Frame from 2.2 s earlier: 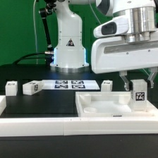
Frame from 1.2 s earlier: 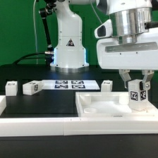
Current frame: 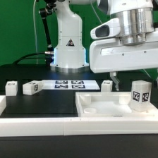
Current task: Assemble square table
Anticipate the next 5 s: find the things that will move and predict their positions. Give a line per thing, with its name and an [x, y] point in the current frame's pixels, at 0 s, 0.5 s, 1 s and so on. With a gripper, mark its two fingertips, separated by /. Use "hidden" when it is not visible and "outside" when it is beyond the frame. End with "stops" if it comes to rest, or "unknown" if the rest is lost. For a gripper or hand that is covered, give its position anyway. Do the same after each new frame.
gripper: [124, 90]/[153, 88] [128, 90]/[154, 86] [135, 90]/[152, 86] [139, 89]/[148, 87] [136, 88]/[148, 87] [134, 87]/[147, 87] [134, 86]/[145, 88] [130, 86]/[151, 90] [127, 87]/[156, 89] [129, 89]/outside [132, 92]/[156, 89]

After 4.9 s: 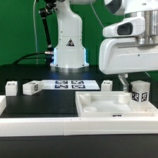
gripper: [132, 92]/[157, 89] [132, 93]/[152, 89] [137, 92]/[146, 90] [135, 92]/[147, 91] [133, 91]/[146, 91] [132, 91]/[144, 92] [134, 90]/[144, 92] [134, 90]/[144, 92] [129, 90]/[157, 92] [128, 91]/[157, 90] [128, 92]/[156, 90]

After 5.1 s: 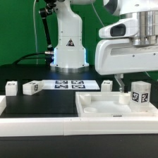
white table leg: [140, 98] [140, 98] [140, 98] [139, 98] [136, 98] [130, 98] stops
white square tabletop: [114, 106] [114, 106] [114, 106] [114, 106] [111, 105] [106, 105] stops
gripper: [128, 92]/[155, 89] [131, 92]/[151, 89] [135, 91]/[147, 90] [134, 91]/[147, 90] [128, 91]/[142, 92] [120, 90]/[143, 93] [118, 78]/[146, 78] [118, 76]/[147, 77] [111, 73]/[140, 72] [101, 73]/[128, 72] [92, 74]/[116, 74]

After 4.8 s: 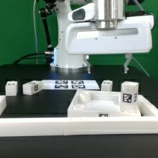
gripper: [95, 73]/[122, 73] [92, 76]/[115, 76] [91, 77]/[112, 77] [94, 79]/[114, 79] [96, 79]/[117, 79] [95, 78]/[116, 79] [96, 78]/[117, 78] [95, 80]/[115, 81] [95, 85]/[115, 86] [99, 86]/[112, 87] [101, 86]/[110, 87]

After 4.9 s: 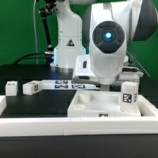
white table leg: [105, 86] [102, 81] [99, 76] [100, 75] [100, 72] [100, 70] [100, 72] [98, 73] [94, 75] [88, 78] [84, 82]
gripper: [101, 86]/[110, 87] [97, 81]/[106, 82] [95, 75]/[104, 75] [94, 71]/[104, 71] [95, 66]/[105, 66] [95, 65]/[106, 64] [94, 65]/[106, 65] [90, 66]/[102, 65] [90, 67]/[102, 66] [80, 70]/[93, 70] [76, 73]/[89, 73]

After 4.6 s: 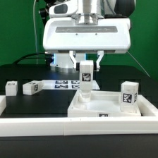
white table leg: [86, 79] [84, 83] [81, 87] [81, 91] [81, 93] stops
gripper: [80, 70]/[93, 70] [76, 73]/[89, 74] [75, 78]/[88, 79] [74, 82]/[87, 83] [75, 85]/[88, 86] [72, 86]/[92, 87] [67, 84]/[95, 86] [69, 77]/[97, 77] [66, 83]/[94, 82] [66, 83]/[94, 82] [74, 83]/[86, 82]

